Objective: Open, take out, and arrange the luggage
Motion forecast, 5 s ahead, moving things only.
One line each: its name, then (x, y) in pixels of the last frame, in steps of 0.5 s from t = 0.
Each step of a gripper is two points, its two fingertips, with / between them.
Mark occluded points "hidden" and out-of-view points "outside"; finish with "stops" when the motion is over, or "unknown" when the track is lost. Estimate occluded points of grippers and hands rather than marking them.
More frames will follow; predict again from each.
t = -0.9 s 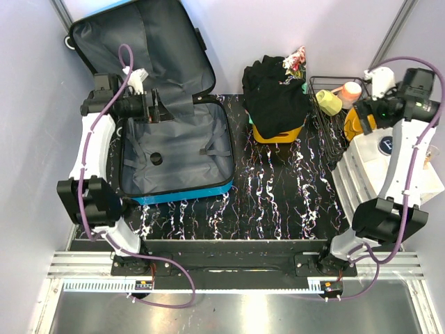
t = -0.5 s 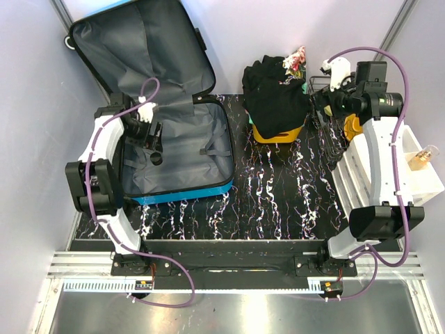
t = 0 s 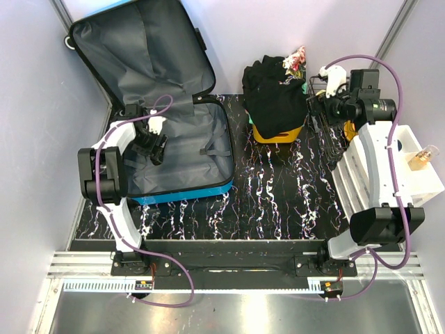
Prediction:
small black round jar: (156, 159) (156, 159) (192, 169) (228, 180) (250, 187) (250, 187) (250, 187) (250, 187) (250, 187) (259, 187) (317, 132)
robot's left gripper: (148, 155)/(162, 161) (154, 157)/(163, 160) (225, 139)/(230, 149) (250, 183)/(252, 193) (256, 173)/(261, 194) (196, 119)/(211, 137) (168, 133)/(186, 142) (168, 134)/(186, 143) (169, 135)/(186, 144) (170, 136)/(187, 144) (175, 135)/(191, 143)
robot's right gripper: (310, 123)/(333, 113) (311, 124)/(334, 113) (311, 129)/(335, 121) (323, 133)/(348, 128) (321, 135)/(346, 129) (280, 160)/(298, 151) (243, 190)/(256, 177) (242, 195)/(252, 184) (245, 194)/(253, 184) (256, 192)/(262, 185) (306, 137)/(316, 130)

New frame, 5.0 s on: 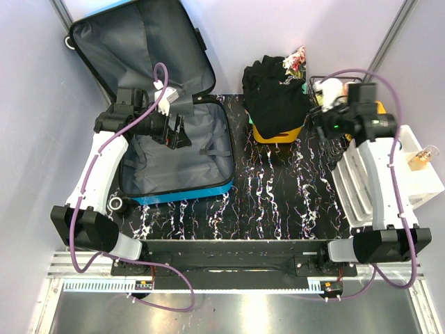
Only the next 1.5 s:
small black round jar: (321, 128) (368, 145) (370, 147) (372, 148)
robot's right gripper: (315, 133)/(326, 127) (363, 142)/(376, 139) (362, 146)/(380, 141) (348, 119)/(374, 112)

